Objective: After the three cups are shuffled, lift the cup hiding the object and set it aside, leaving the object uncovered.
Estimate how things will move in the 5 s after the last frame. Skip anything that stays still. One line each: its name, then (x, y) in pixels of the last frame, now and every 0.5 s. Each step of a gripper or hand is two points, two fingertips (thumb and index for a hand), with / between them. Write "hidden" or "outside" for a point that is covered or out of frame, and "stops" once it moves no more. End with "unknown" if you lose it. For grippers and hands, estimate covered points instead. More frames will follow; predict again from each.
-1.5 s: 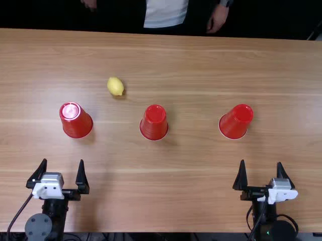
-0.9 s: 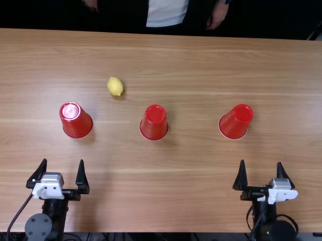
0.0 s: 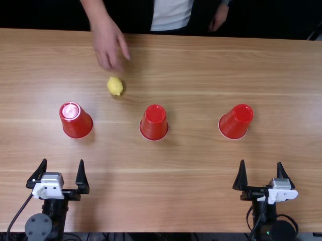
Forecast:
red plastic cup: (76, 120) (76, 120) (76, 120) (76, 120) (76, 120) (76, 120) (83, 123) (138, 146) (210, 145) (230, 125) (229, 124)
red plastic cup: (154, 123) (136, 104) (117, 86) (136, 98) (157, 122) stops
red plastic cup: (235, 122) (235, 122) (235, 122) (235, 122) (235, 122) (235, 122) (228, 120) (175, 103) (108, 103) (91, 122) (89, 118)
hand on the left: (129, 59)/(120, 71) (126, 64)/(114, 77) (123, 69)/(108, 84) (144, 83)/(132, 100) (166, 106)/(156, 126) (151, 103)/(141, 123) (89, 87)/(84, 105) (145, 113)/(143, 131) (213, 116)/(218, 134) (232, 98)/(238, 109) (190, 88)/(196, 97)
hand on the right: (211, 28)/(209, 32) (212, 29)/(210, 33) (214, 30)/(212, 34) (216, 26)/(214, 30) (219, 20)/(217, 24) (224, 31)/(223, 38) (232, 67)/(238, 84) (182, 66)/(182, 81) (108, 77)/(100, 86) (94, 91)/(83, 101) (119, 83)/(109, 92)

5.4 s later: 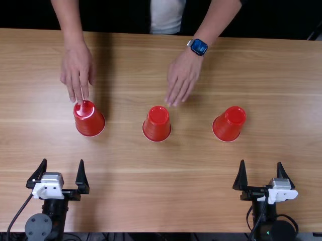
red plastic cup: (157, 124) (150, 129) (99, 129) (87, 118) stops
red plastic cup: (89, 118) (99, 112) (156, 101) (157, 125) stops
hand on the left: (92, 85)/(86, 99) (101, 82)/(99, 96) (154, 74)/(158, 84) (154, 88)/(157, 104) (119, 20)/(112, 27) (110, 21)/(106, 26) (102, 22)/(100, 26) (101, 22)/(99, 26) (101, 23)/(99, 27) stops
hand on the right: (169, 89)/(167, 102) (154, 93)/(152, 116) (103, 93)/(97, 118) (96, 80)/(89, 103) (171, 33)/(172, 40) (191, 32)/(191, 37) (212, 30)/(210, 34) (208, 28)/(207, 31) (206, 27)/(205, 29) (208, 28)/(206, 31) (209, 28)/(207, 30)
robot's left gripper: (48, 159)/(82, 160) (48, 159)/(82, 160) (48, 159)/(82, 160) (48, 159)/(82, 160) (48, 159)/(82, 160) (48, 159)/(82, 160) (45, 159)/(81, 161) (30, 150)/(72, 152) (24, 138)/(66, 139) (28, 134)/(69, 135) (38, 120)/(76, 122)
robot's right gripper: (243, 160)/(278, 161) (243, 160)/(278, 161) (243, 160)/(278, 161) (243, 160)/(278, 161) (243, 160)/(278, 161) (243, 160)/(278, 161) (245, 159)/(281, 161) (259, 150)/(300, 152) (254, 156)/(293, 156) (246, 154)/(284, 152) (245, 154)/(282, 151)

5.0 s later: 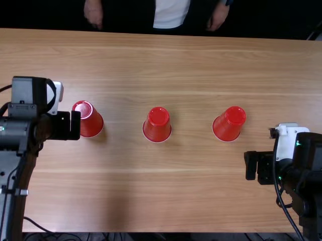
red plastic cup: (88, 119) (88, 119) (88, 119) (88, 119) (88, 119) (84, 113) (65, 106) (43, 114) (37, 131) (40, 138) (40, 138)
robot's left gripper: (38, 120)/(76, 122) (58, 110)/(92, 113) (67, 106)/(100, 108) (69, 111)/(100, 112) (71, 112)/(93, 113) (69, 108)/(89, 109) (46, 102)/(68, 100) (19, 111)/(40, 106) (20, 130)/(40, 124) (17, 134)/(46, 126) (0, 128)/(36, 116)
robot's right gripper: (245, 154)/(282, 151) (241, 154)/(277, 152) (240, 154)/(277, 152) (239, 156)/(275, 153) (239, 156)/(275, 154) (239, 156)/(274, 154) (237, 159)/(272, 157) stops

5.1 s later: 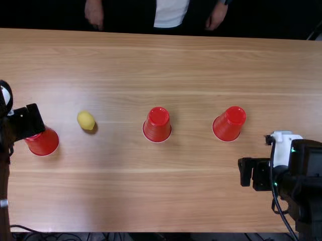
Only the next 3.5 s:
robot's left gripper: outside/(35, 115) (19, 158)/(59, 151) (23, 177)/(62, 170) (26, 184)/(63, 178) (25, 175)/(63, 169) (44, 158)/(78, 159) (47, 159)/(81, 160) (47, 159)/(81, 160)
robot's right gripper: (239, 160)/(274, 158) (242, 168)/(279, 165) (241, 188)/(278, 184) (238, 204)/(275, 200) (241, 194)/(278, 191) (249, 160)/(290, 159) (239, 159)/(275, 159) (239, 159)/(275, 159)

